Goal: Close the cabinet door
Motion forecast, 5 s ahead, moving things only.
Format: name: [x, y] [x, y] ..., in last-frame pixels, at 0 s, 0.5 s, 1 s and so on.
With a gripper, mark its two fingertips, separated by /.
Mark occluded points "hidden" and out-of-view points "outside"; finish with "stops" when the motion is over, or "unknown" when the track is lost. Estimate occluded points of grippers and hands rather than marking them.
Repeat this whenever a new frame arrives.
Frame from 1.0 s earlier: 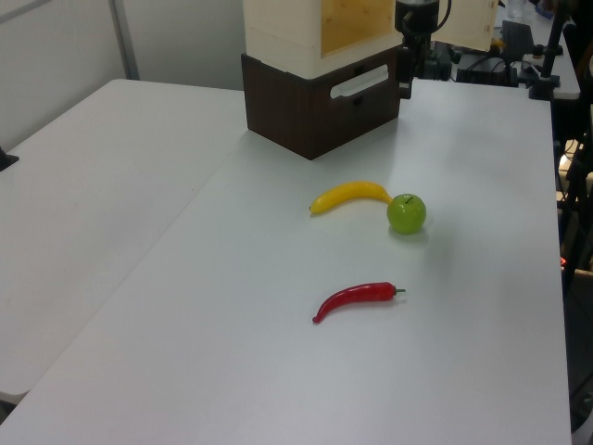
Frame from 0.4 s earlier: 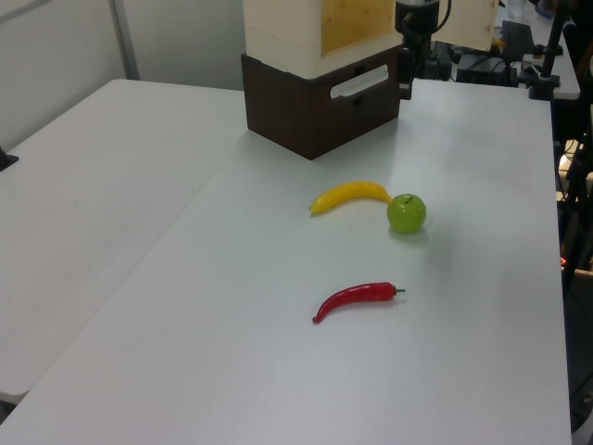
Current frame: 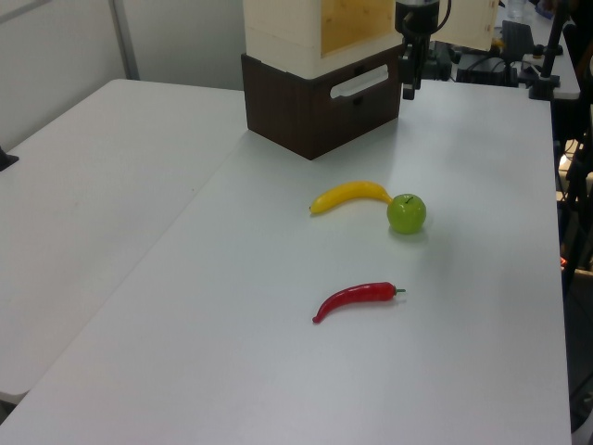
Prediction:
cream wooden cabinet door: [448, 19] [448, 19] [448, 19] [448, 19] [448, 19] [448, 19] [448, 19] [443, 21] [418, 25] [377, 24] [363, 22]
gripper: [415, 90]/[409, 99] [412, 94]/[412, 94] [414, 68]/[414, 68] [428, 11]/[427, 11] outside outside outside outside outside outside outside

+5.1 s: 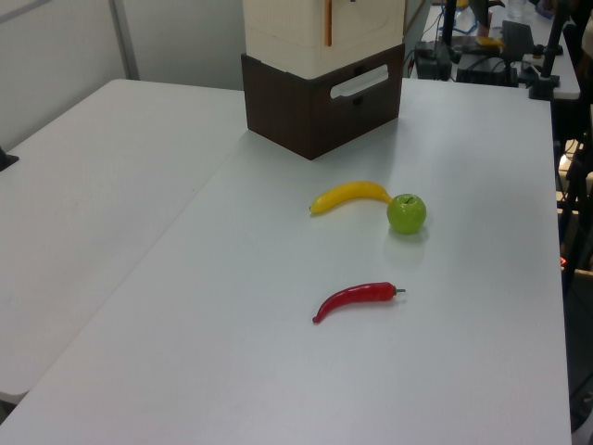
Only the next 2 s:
gripper: outside [355, 27]/[355, 27] [388, 64]/[388, 64] [404, 86]/[402, 88] [413, 83]/[405, 97]

